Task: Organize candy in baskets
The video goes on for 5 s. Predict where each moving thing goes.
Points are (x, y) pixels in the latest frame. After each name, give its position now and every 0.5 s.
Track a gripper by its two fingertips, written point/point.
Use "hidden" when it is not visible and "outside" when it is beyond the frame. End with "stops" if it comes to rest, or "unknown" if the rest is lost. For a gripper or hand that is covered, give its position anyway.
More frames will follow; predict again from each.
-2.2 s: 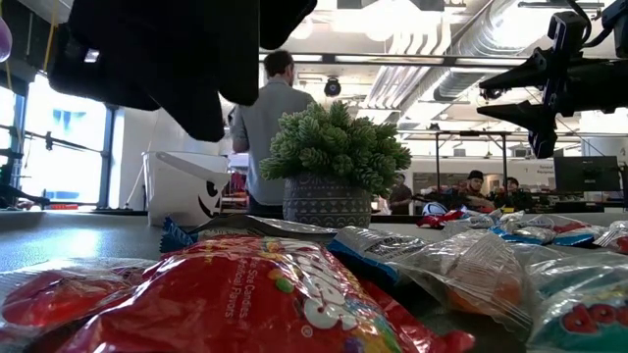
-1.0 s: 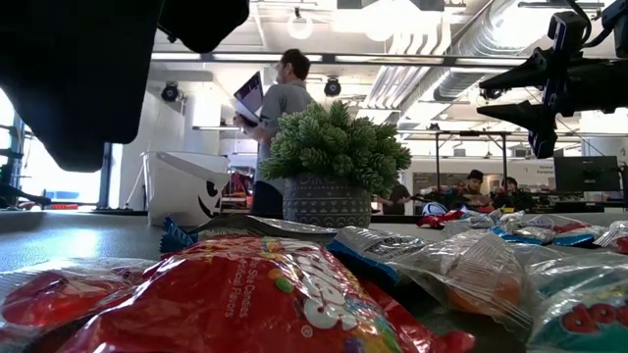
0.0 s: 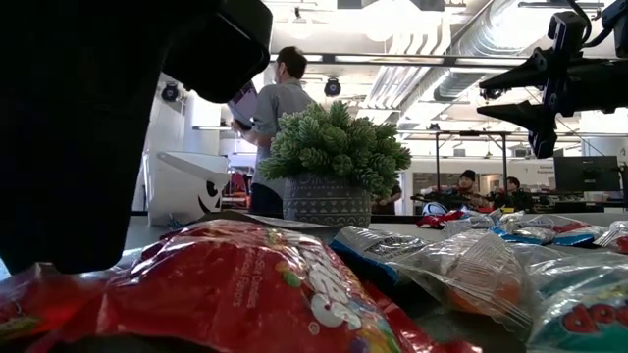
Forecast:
red candy in clear wrapper: (54, 299) (83, 270) (83, 275) hidden hidden hidden hidden hidden hidden hidden hidden
red Skittles packet: (245, 292) (267, 304) (267, 304) (283, 305) (299, 306) stops
left gripper: (64, 275)/(103, 267) (78, 288)/(96, 278) (77, 291)/(94, 281) outside outside outside outside outside (510, 0)/(471, 64) (521, 46)/(470, 105) (535, 103)/(468, 157)

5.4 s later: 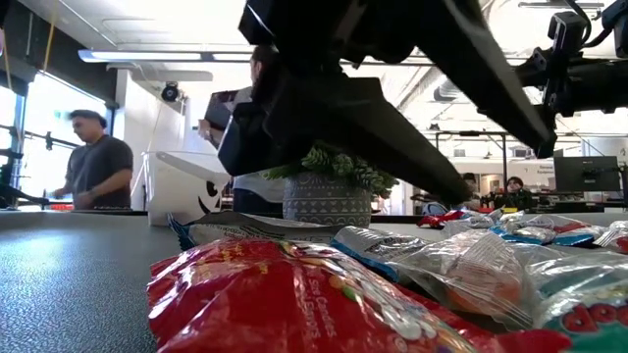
red Skittles packet: (299, 306) (299, 306) (287, 305) (270, 304) (272, 305) (280, 308) stops
orange candy in clear wrapper: (476, 278) (476, 278) (497, 283) (521, 288) (518, 281) (489, 180) (358, 22) hidden hidden hidden hidden
teal Ring Pop packet: (587, 306) (587, 306) (596, 313) (609, 322) (612, 322) hidden (610, 337) stops
silver and blue candy packet: (261, 239) (261, 239) (255, 239) (248, 239) (253, 241) (259, 245) stops
silver and blue candy packet: (394, 255) (394, 255) (383, 256) (368, 257) (372, 254) (383, 253) stops
left gripper: (546, 149)/(467, 198) (532, 157)/(447, 211) (544, 199)/(445, 252) (559, 259)/(459, 296) (532, 271)/(488, 275) (554, 226)/(505, 233) outside outside outside outside outside

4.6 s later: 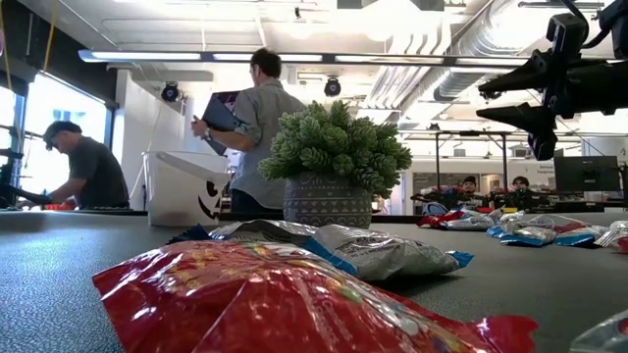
red Skittles packet: (280, 308) (280, 308) (280, 308) (280, 308) (280, 308) (315, 297) (381, 270) (286, 135) hidden (165, 3) (218, 103)
left gripper: outside outside outside outside (86, 65)/(275, 130) (158, 238)/(322, 245) (296, 343)/(354, 294) (246, 149)/(271, 135) outside outside (220, 106)/(226, 103)

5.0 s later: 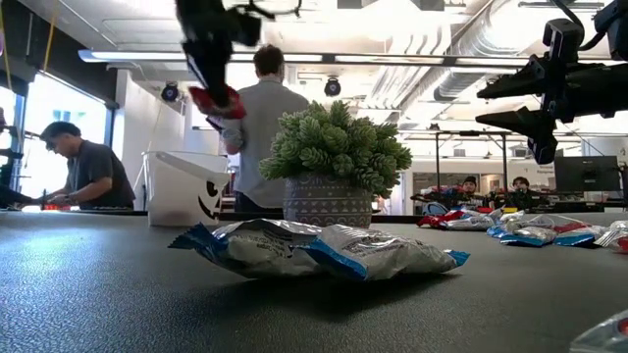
red Skittles packet: (218, 103) (214, 123) hidden hidden hidden hidden hidden hidden hidden hidden hidden
left gripper: (220, 106)/(226, 103) (217, 126)/(223, 124) (192, 132)/(203, 131) (246, 142)/(256, 139) (287, 164)/(297, 160) (303, 195)/(312, 191) (308, 209)/(317, 206) (310, 216)/(317, 213) (308, 209)/(313, 207) (292, 175)/(297, 173) (252, 143)/(257, 141)

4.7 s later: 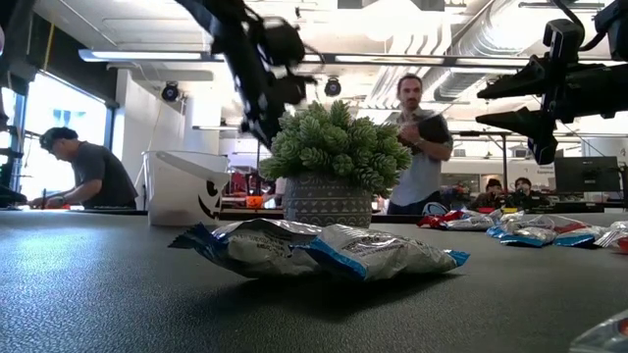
small red candy packet: hidden (221, 128) (204, 139) hidden hidden hidden hidden hidden hidden hidden hidden
left gripper: (286, 161)/(290, 159) (229, 131)/(234, 129) (198, 134)/(206, 132) (232, 145)/(241, 143) (280, 156)/(290, 153) (320, 172)/(330, 169) (329, 193)/(339, 190) (327, 204)/(336, 201) (321, 211)/(330, 208) (315, 214)/(325, 211) (313, 214)/(322, 211)

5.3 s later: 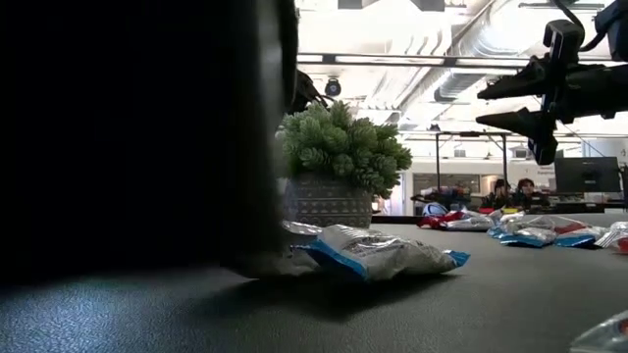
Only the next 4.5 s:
left gripper: (312, 214)/(321, 211) (310, 212)/(319, 209) (311, 210)/(320, 208) (313, 209)/(322, 207) (313, 208)/(322, 206) (308, 209)/(317, 207) (304, 211)/(312, 209) (300, 214)/(308, 212) (299, 215)/(305, 213) (303, 197)/(308, 196)

